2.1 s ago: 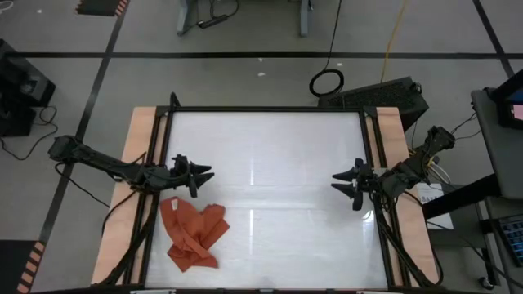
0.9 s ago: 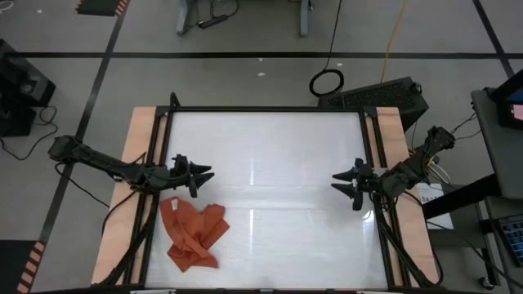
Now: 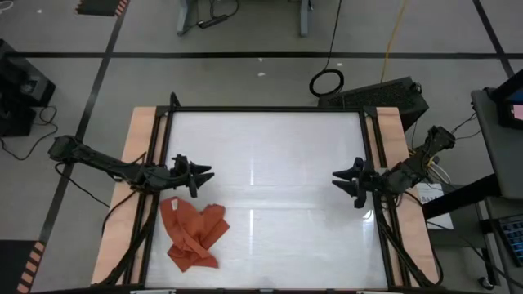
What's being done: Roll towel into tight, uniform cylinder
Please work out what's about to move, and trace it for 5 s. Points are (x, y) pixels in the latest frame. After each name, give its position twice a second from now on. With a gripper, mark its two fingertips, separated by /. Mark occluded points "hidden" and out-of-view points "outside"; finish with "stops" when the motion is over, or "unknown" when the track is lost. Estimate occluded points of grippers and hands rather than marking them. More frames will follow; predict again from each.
rust-orange towel: (194, 234) (194, 234) (194, 234) (194, 234) (194, 234) (194, 234) (194, 234) (194, 234) (194, 234) (196, 233) (208, 234)
robot's right gripper: (332, 182)/(332, 175) (330, 199)/(327, 189) (305, 216)/(302, 205) (267, 237)/(263, 227) (240, 253)/(237, 243) (225, 260)/(223, 250) (218, 261)/(216, 251) (211, 262)/(209, 253) (215, 255)/(215, 255) (224, 249)/(224, 249) (253, 227)/(253, 227)

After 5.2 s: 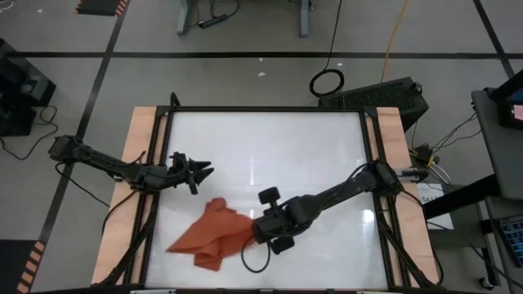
rust-orange towel: (214, 234) (223, 232) (229, 230) (232, 228) (233, 227) (234, 226) (240, 220) (252, 211) (262, 204) (266, 215) (271, 220)
robot's left gripper: (211, 163)/(214, 169) (212, 163)/(214, 169) (215, 204)/(211, 215) (206, 243)/(202, 254) (197, 253)/(196, 264) (191, 243)/(191, 249) (193, 235)/(193, 235) (197, 208)/(197, 208) (205, 200)/(205, 200) (197, 206)/(197, 206) (211, 168)/(211, 168)
robot's right gripper: (267, 218)/(267, 218) (278, 211)/(278, 211) (286, 201)/(286, 201) (284, 194)/(284, 194) (281, 192)/(281, 192) (281, 192)/(281, 192) (288, 194)/(288, 194) (297, 181)/(297, 181) (317, 179)/(317, 179) (339, 191)/(339, 191) (333, 167)/(333, 167)

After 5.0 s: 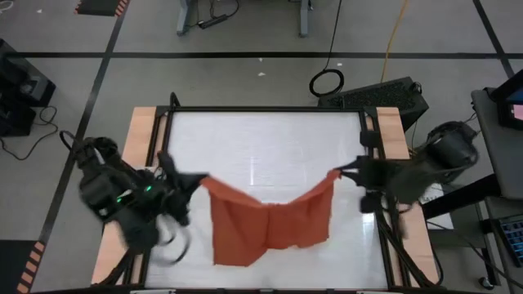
rust-orange towel: (271, 221) (270, 205) (270, 190) (277, 175) (281, 173) (282, 173) (273, 173) (270, 173) (270, 173) (269, 177) (268, 182)
robot's left gripper: (210, 172)/(210, 172) (222, 144)/(223, 145) (222, 134)/(223, 138) (227, 127)/(231, 138) (244, 166)/(245, 178) (248, 196)/(246, 206) (227, 190)/(223, 199) (223, 176)/(219, 186) (229, 176)/(226, 185) (227, 164)/(224, 174) (219, 151)/(215, 160)
robot's right gripper: (334, 170)/(334, 170) (309, 154)/(309, 154) (301, 133)/(301, 133) (320, 119)/(320, 118) (327, 115)/(334, 104) (330, 120)/(339, 111) (319, 167)/(323, 156) (313, 187)/(318, 177) (310, 203)/(314, 193) (294, 226)/(298, 216) (290, 238)/(292, 226)

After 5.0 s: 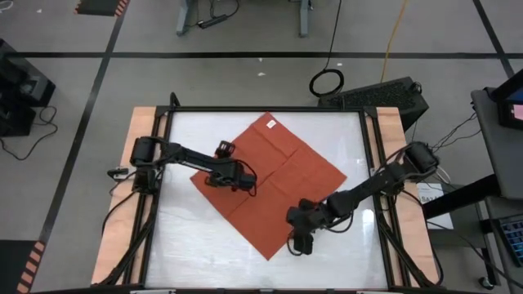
rust-orange towel: (268, 182) (266, 187) (263, 191) (261, 196) (263, 195) (264, 194) (265, 194) (263, 195) (260, 197) (259, 194) (262, 190)
robot's left gripper: (219, 151)/(215, 160) (234, 182)/(233, 192) (239, 184)/(237, 194) (239, 173)/(237, 183) (243, 170)/(241, 180) (255, 160)/(251, 170) (257, 148)/(254, 157) (233, 163)/(231, 172) (231, 174)/(229, 184) (237, 172)/(235, 181) (245, 162)/(242, 171)
robot's right gripper: (290, 238)/(292, 226) (308, 199)/(311, 188) (314, 197)/(318, 188) (304, 225)/(309, 215) (295, 240)/(299, 230) (300, 233)/(304, 222) (307, 225)/(311, 214) (311, 214)/(315, 203) (313, 209)/(318, 198) (310, 217)/(315, 206) (306, 225)/(310, 215)

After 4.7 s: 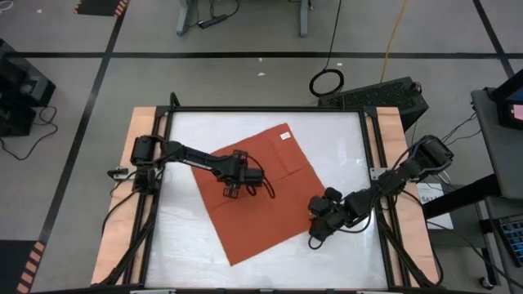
rust-orange towel: (259, 191) (264, 189) (264, 190) (264, 190) (264, 190) (264, 190) (264, 191) (264, 191) (265, 191) (267, 192) (269, 194)
robot's left gripper: (239, 167)/(237, 177) (249, 159)/(246, 168) (256, 150)/(252, 159) (246, 173)/(242, 183) (221, 223)/(216, 234) (214, 240)/(210, 251) (215, 239)/(212, 248) (214, 242)/(214, 242) (214, 241)/(214, 241) (208, 236)/(208, 236) (210, 238)/(210, 238)
robot's right gripper: (310, 219)/(314, 209) (298, 235)/(301, 225) (293, 244)/(295, 233) (315, 240)/(314, 227) (326, 244)/(324, 231) (324, 240)/(323, 229) (322, 237)/(321, 229) (325, 241)/(324, 233) (327, 242)/(325, 233) (324, 242)/(324, 242) (327, 254)/(327, 254)

